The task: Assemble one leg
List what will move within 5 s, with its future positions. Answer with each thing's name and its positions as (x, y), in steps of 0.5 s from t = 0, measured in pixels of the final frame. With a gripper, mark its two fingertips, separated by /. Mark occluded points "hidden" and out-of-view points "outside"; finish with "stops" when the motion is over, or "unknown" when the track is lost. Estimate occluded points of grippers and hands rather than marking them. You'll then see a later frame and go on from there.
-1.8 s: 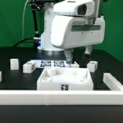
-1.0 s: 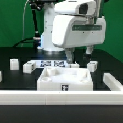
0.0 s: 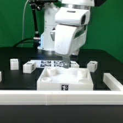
white square tabletop: (65, 80) (65, 80) (65, 80) (65, 80) (65, 80) (65, 80) (64, 80) (63, 80) (67, 81) (74, 81) (82, 83)
gripper: (67, 67)/(73, 61) (69, 68)/(73, 62) (67, 66)/(72, 61) (66, 69)/(68, 62) (62, 72)/(65, 65) (61, 76)/(63, 70) (62, 74)/(63, 72) (62, 73)/(62, 72) (62, 74)/(62, 73) (64, 74)/(64, 74) (73, 76)/(72, 76)

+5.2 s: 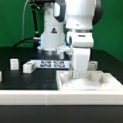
gripper: (75, 77)/(75, 76) (76, 78)/(75, 77) (76, 80)/(74, 75) (77, 80)/(74, 73) (76, 65)/(75, 61) (73, 66)/(78, 61) (72, 66)/(84, 63) (71, 66)/(87, 64) (74, 64)/(92, 64) (78, 64)/(95, 64) (80, 62)/(97, 62)

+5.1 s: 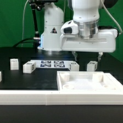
white table leg with tags: (92, 66) (92, 66) (92, 66) (92, 66) (92, 66) (92, 66) (92, 64) (94, 62) (95, 60) (96, 57) (99, 55)
gripper: (79, 61)/(96, 61) (77, 61)/(94, 62) (81, 61)/(97, 62) (83, 64)/(99, 66) (86, 65)/(99, 67) (89, 66)/(96, 67) (89, 62)/(96, 62) (91, 57)/(98, 57) (92, 60)/(100, 60) (92, 54)/(100, 53) (94, 51)/(103, 50)

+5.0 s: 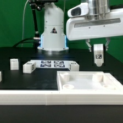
white table leg with tags: (99, 55) (100, 53) (101, 52) (103, 55) (106, 57) (108, 61) (109, 67) (110, 72) (110, 75) (111, 76) (111, 76)
gripper: (94, 51)/(103, 50) (95, 47)/(104, 46) (96, 46)/(106, 45) (96, 51)/(105, 50) (101, 51)/(110, 51) (101, 55)/(111, 54) (104, 62)/(114, 61) (104, 65)/(114, 64) (105, 69)/(114, 69) (99, 70)/(120, 69) (99, 70)/(120, 68)

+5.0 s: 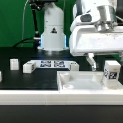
gripper: (99, 70)/(120, 68) (101, 65)/outside (101, 67)/outside (100, 68)/(122, 64) (105, 68)/(119, 66) (107, 67)/(117, 66) (106, 66)/(117, 67) (106, 66)/(116, 68) (108, 65)/(115, 68) (103, 65)/(119, 69) (98, 66)/outside

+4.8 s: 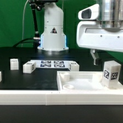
white table leg with tags: (111, 76) (111, 76) (111, 76) (109, 76) (108, 76) (108, 76) (109, 76) (109, 76) stops
gripper: (100, 65)/outside (98, 68)/outside (98, 69)/(122, 68) (105, 70)/(115, 69) (104, 70)/(115, 70) (104, 70)/(115, 71) (105, 69)/(113, 71) (107, 68)/(112, 71) (103, 67)/(117, 73) (101, 68)/(122, 72) (101, 69)/outside

